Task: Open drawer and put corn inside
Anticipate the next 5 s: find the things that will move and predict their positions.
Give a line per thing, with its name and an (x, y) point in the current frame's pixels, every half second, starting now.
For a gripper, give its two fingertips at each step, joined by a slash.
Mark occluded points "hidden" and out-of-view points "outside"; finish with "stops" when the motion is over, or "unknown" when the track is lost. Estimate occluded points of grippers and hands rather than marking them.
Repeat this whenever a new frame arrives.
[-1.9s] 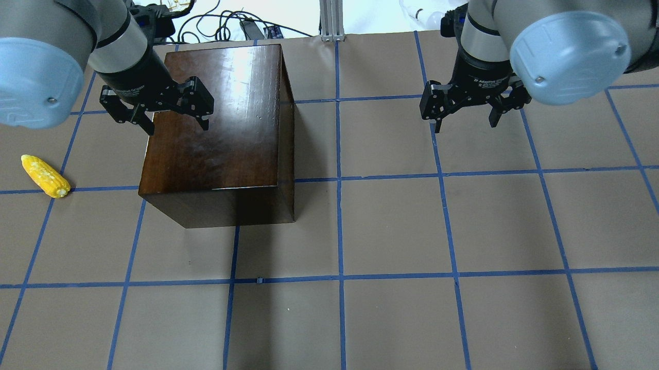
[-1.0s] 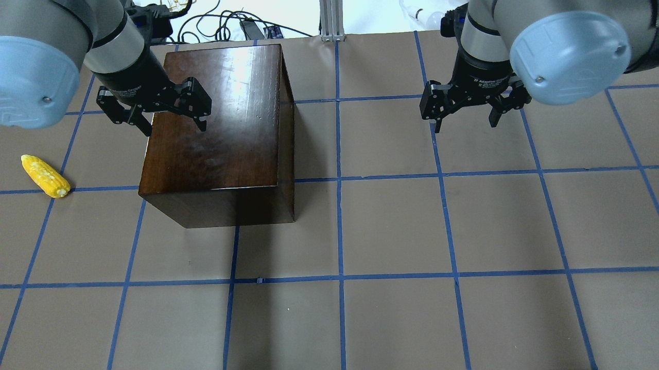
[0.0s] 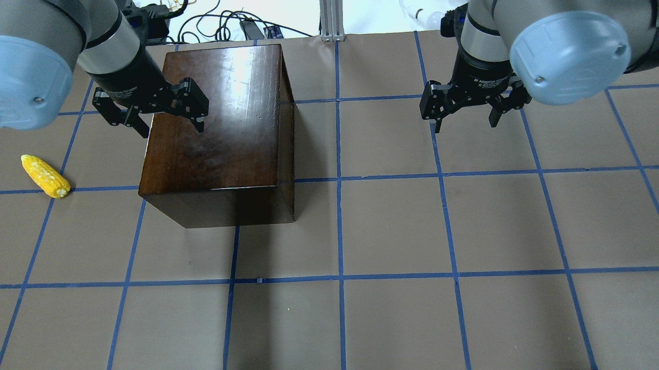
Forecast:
robot's left gripper: (151, 133)/(200, 127) (151, 134)/(200, 128) (150, 134)/(200, 128) (142, 127)/(192, 120) (94, 109)/(142, 104) (76, 109)/(119, 106) (74, 118)/(109, 113) (101, 125)/(130, 117) (121, 128)/(146, 119) (134, 130)/(158, 121) (138, 135)/(161, 125)

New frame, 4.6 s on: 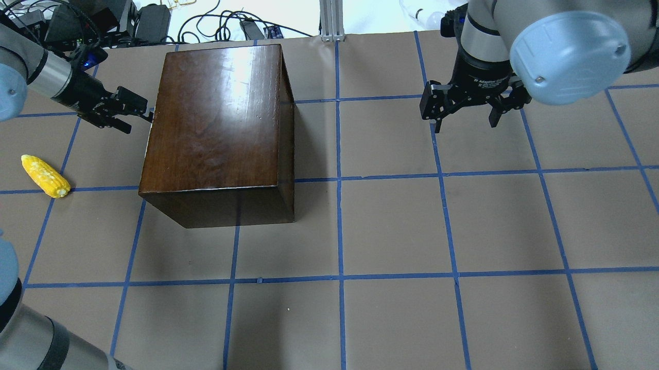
pale wooden drawer with dark front: (210, 135) (210, 135) (210, 135) (210, 135) (209, 135) (205, 135) (199, 135) (193, 136) (189, 136) (185, 136) (179, 137)
robot's left gripper: (134, 131)/(158, 121) (138, 135)/(162, 126) (142, 142)/(166, 133) (145, 146)/(168, 136) (143, 146)/(166, 136) (137, 147)/(161, 139) (129, 147)/(152, 140) (123, 148)/(147, 140) (117, 145)/(140, 137) (113, 144)/(137, 138) (106, 144)/(130, 138)

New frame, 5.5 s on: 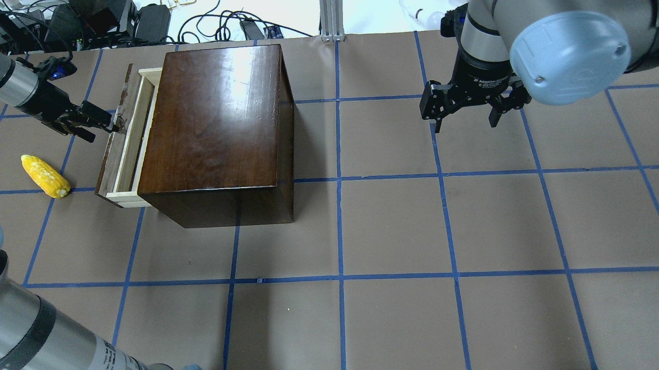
pale wooden drawer with dark front: (171, 137) (162, 137) (155, 137) (151, 138) stops
robot's left gripper: (98, 141)/(122, 135) (91, 140)/(115, 134) (83, 140)/(107, 134) (75, 142)/(100, 136) (51, 136)/(78, 129) (30, 139)/(59, 126) (29, 158)/(57, 138) (25, 177)/(55, 154) (32, 187)/(61, 163) (35, 193)/(63, 170) (38, 189)/(56, 176)

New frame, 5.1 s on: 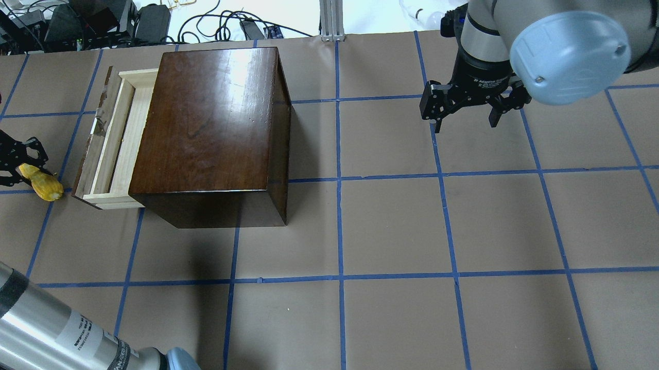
yellow corn cob: (41, 182) (30, 158) (14, 126) (50, 114) (87, 102) (109, 103) (121, 115) (125, 127) (128, 132) stops
robot's left gripper: (39, 187)/(53, 176) (29, 163)/(43, 153) (11, 129)/(24, 123) (26, 98)/(38, 94) (90, 98)/(101, 97) (108, 111)/(118, 110) (123, 123)/(133, 122) (124, 134)/(134, 133) (119, 135)/(146, 131) (106, 127)/(143, 122) (89, 106)/(130, 102)

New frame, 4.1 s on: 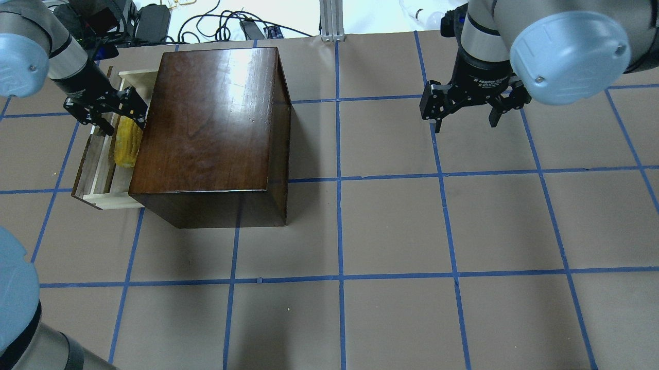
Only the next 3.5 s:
robot's left gripper: (116, 134)/(147, 129) (102, 124)/(140, 120) (88, 99)/(130, 96) (112, 91)/(157, 90) (140, 101)/(187, 98) (151, 115)/(199, 113) (152, 128)/(200, 126) (151, 131)/(199, 128)

